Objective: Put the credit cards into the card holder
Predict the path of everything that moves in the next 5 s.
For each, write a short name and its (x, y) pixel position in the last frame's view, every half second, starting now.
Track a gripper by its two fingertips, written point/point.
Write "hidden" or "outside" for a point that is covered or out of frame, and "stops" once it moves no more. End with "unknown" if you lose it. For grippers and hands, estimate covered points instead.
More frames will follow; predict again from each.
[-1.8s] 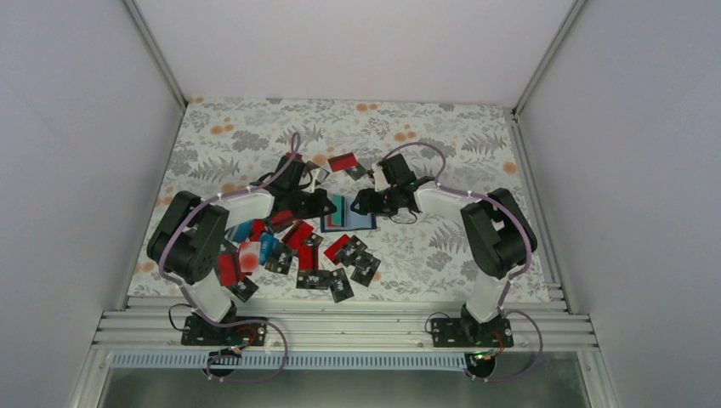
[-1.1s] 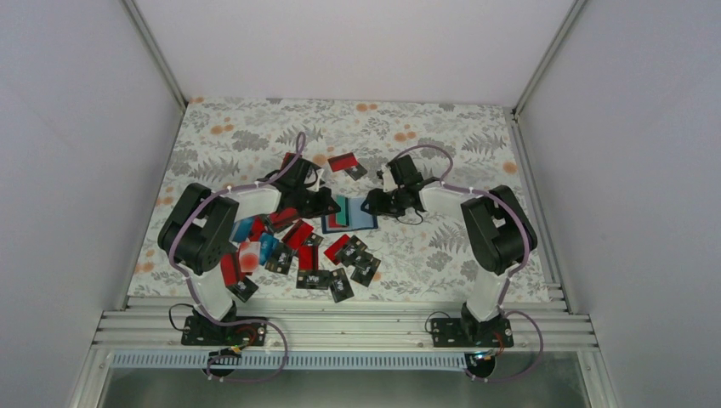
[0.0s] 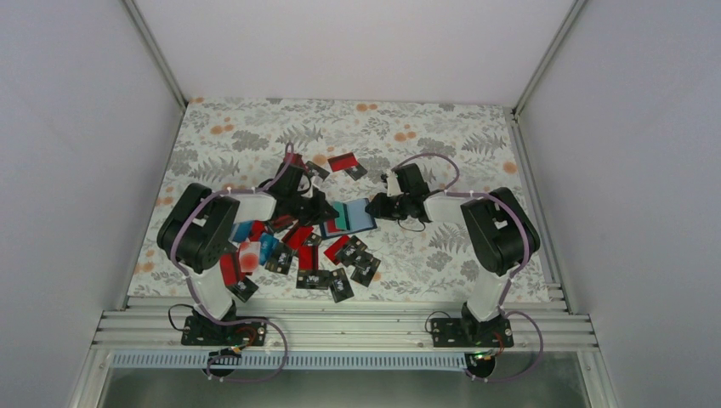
robot's left gripper: (338, 215)/(338, 215) (336, 218)/(336, 218) (336, 220)/(336, 220) (339, 218)/(339, 218) (339, 218)/(339, 218) (339, 214)/(339, 214) (341, 214)/(341, 214) (346, 215)/(346, 215) (352, 216)/(352, 216) stops

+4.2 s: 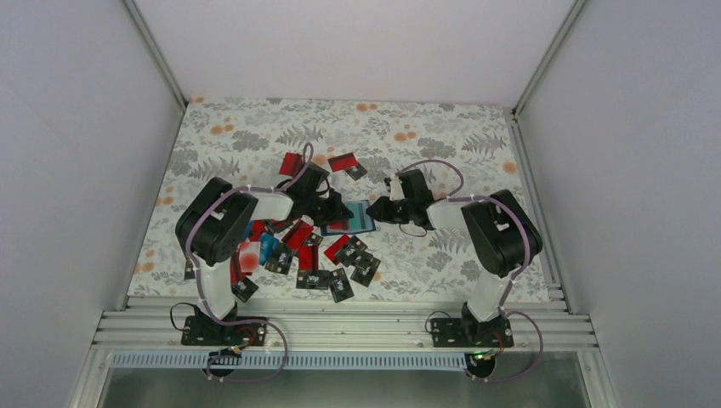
robot's left gripper: (353, 216)/(353, 216) (352, 218)/(354, 217) (348, 218)/(358, 214) (340, 216)/(355, 212) (345, 211)/(351, 210) (351, 220)/(354, 220) (352, 223)/(353, 223) (353, 224)/(353, 224) (355, 224)/(355, 224) (354, 224)/(355, 224) (331, 207)/(331, 207)
robot's right gripper: (368, 214)/(371, 215) (367, 215)/(371, 216) (368, 219)/(372, 220) (368, 223)/(372, 223) (369, 225)/(378, 227) (366, 227)/(375, 229) (365, 228)/(373, 231) (365, 228)/(372, 231) (365, 226)/(372, 228) (360, 223)/(368, 225) (341, 218)/(349, 219)

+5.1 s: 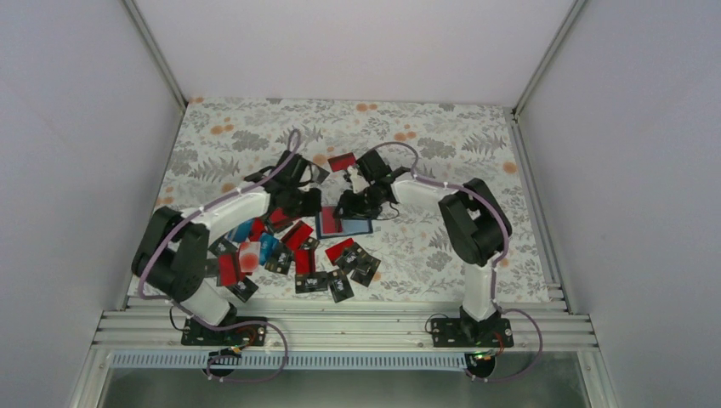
robot's left gripper: (320, 209)/(321, 209) (297, 226)/(299, 226) (291, 228)/(293, 228) (299, 229)/(299, 229) (316, 214)/(316, 214) (316, 212)/(316, 212) (311, 223)/(317, 224) (327, 254)/(333, 256) (337, 260)/(342, 262) (340, 265)/(346, 267) (333, 271)/(339, 273)
robot's right gripper: (334, 216)/(343, 217) (312, 215)/(327, 217) (314, 214)/(328, 214) (340, 213)/(346, 213) (337, 215)/(342, 214) (341, 215)/(346, 214) (350, 219)/(362, 217) (341, 283)/(360, 285) (339, 296)/(357, 306) (334, 297)/(349, 308) (331, 296)/(341, 305)

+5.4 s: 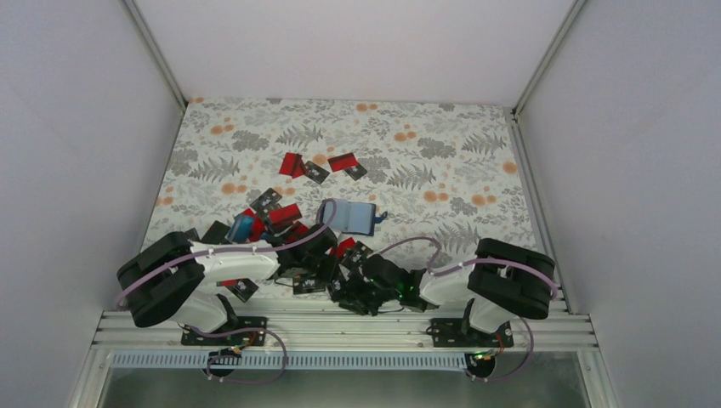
black credit card: (339, 286) (341, 284) (344, 280) (361, 247) (380, 192) (382, 172) (379, 160) (377, 161) (373, 174) (375, 179) (376, 186)
robot's left gripper: (333, 270)/(339, 271) (332, 270)/(338, 272) (332, 271)/(337, 273) (336, 236)/(348, 238) (347, 198)/(362, 197) (357, 172)/(368, 169) (374, 166)/(374, 166) (371, 170)/(371, 170) (368, 180)/(368, 180) (368, 184)/(368, 184) (356, 181)/(367, 183)
robot's right gripper: (333, 297)/(339, 303) (338, 290)/(343, 296) (345, 289)/(345, 290) (356, 263)/(357, 263) (381, 201)/(381, 202) (385, 180)/(385, 180) (381, 175)/(381, 176) (381, 157)/(393, 160) (378, 180)/(382, 176) (378, 182)/(379, 181) (379, 185)/(380, 185)

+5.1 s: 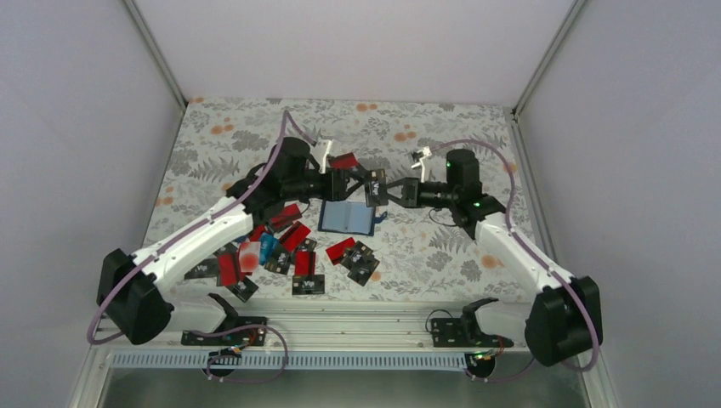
black credit card: (376, 187) (364, 210) (359, 215) (356, 216) (353, 216) (350, 215) (347, 215) stops
robot's left gripper: (350, 179)/(362, 181) (326, 191)/(335, 191) (319, 198)/(325, 198) (318, 207)/(323, 207) (319, 209)/(323, 209) (320, 209)/(323, 209) (321, 209)/(324, 209) (321, 213)/(324, 213) stops
robot's right gripper: (379, 190)/(380, 190) (367, 213)/(368, 214) (360, 219)/(361, 220) (358, 219)/(358, 219) (356, 217)/(357, 218) (353, 217)/(354, 217) (347, 215)/(347, 215) (343, 217)/(344, 217) stops

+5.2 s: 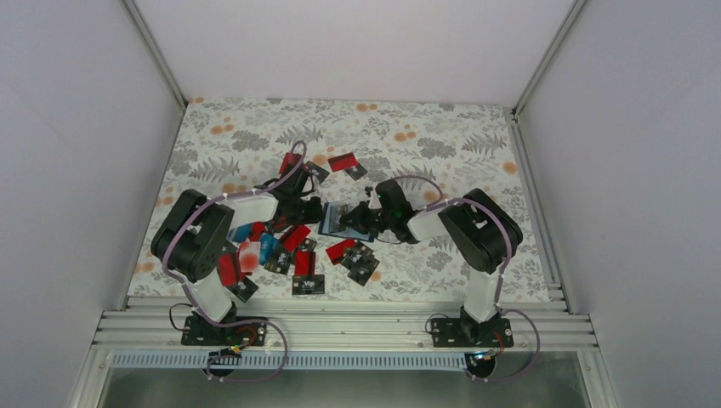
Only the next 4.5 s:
robot's right gripper: (341, 220)/(342, 221) (341, 221)/(342, 222) (344, 222)/(344, 222) (344, 219)/(345, 219) (341, 218)/(342, 219) (338, 221)/(339, 221) (334, 220)/(339, 222) (336, 216)/(355, 222) (332, 213)/(352, 218) (328, 213)/(347, 217)

